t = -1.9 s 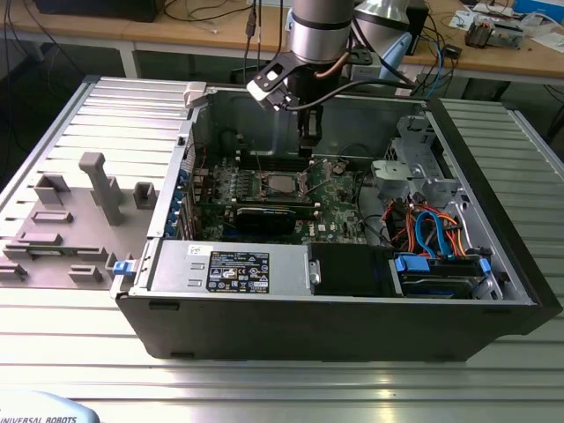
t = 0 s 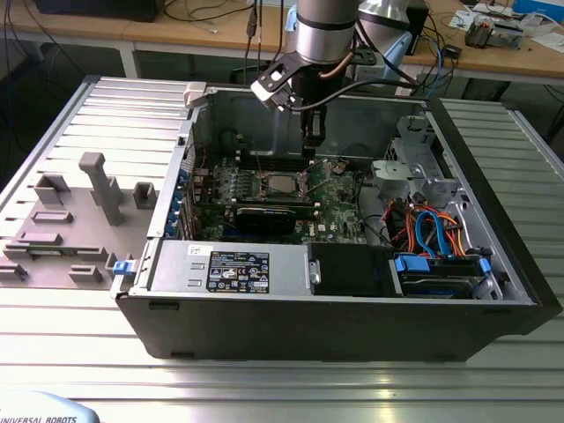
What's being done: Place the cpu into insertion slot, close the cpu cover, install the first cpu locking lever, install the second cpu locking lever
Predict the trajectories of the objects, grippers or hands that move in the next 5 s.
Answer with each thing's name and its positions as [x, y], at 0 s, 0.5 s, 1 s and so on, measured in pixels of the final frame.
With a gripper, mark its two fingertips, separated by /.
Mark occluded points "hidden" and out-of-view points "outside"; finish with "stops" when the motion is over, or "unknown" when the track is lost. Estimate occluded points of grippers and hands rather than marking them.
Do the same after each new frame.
gripper: [307, 156]/[307, 156] [309, 156]/[308, 156] [309, 156]/[309, 156] [314, 157]/[314, 157] [321, 158]/[321, 158] [324, 160]/[324, 159] [324, 160]/[324, 159] [328, 160]/[328, 160] [335, 162]/[335, 162] [342, 165]/[342, 165] [342, 169]/[342, 169]

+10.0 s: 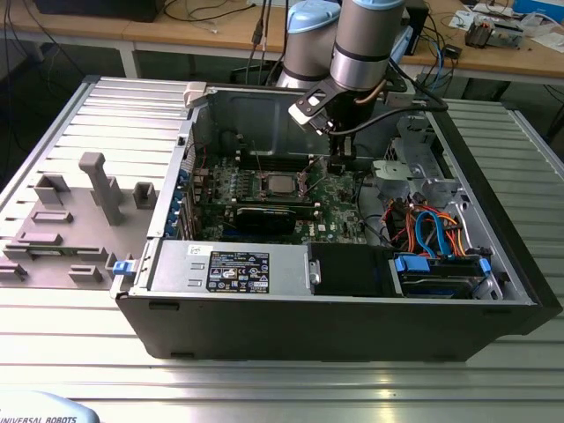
gripper: [333, 172]/[333, 172] [332, 172]/[332, 172] [329, 172]/[329, 171] [329, 172]/[329, 171] [328, 172]/[328, 171] [324, 171]/[324, 171] [323, 171]/[323, 171] [321, 171]/[321, 171] stops

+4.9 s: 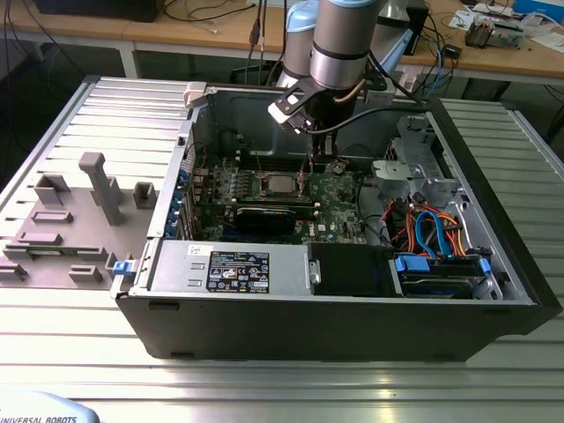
metal CPU socket cover: [302, 171] [302, 171] [301, 170] [301, 170] [301, 170] [301, 170] [295, 174] [288, 178] [281, 182] stops

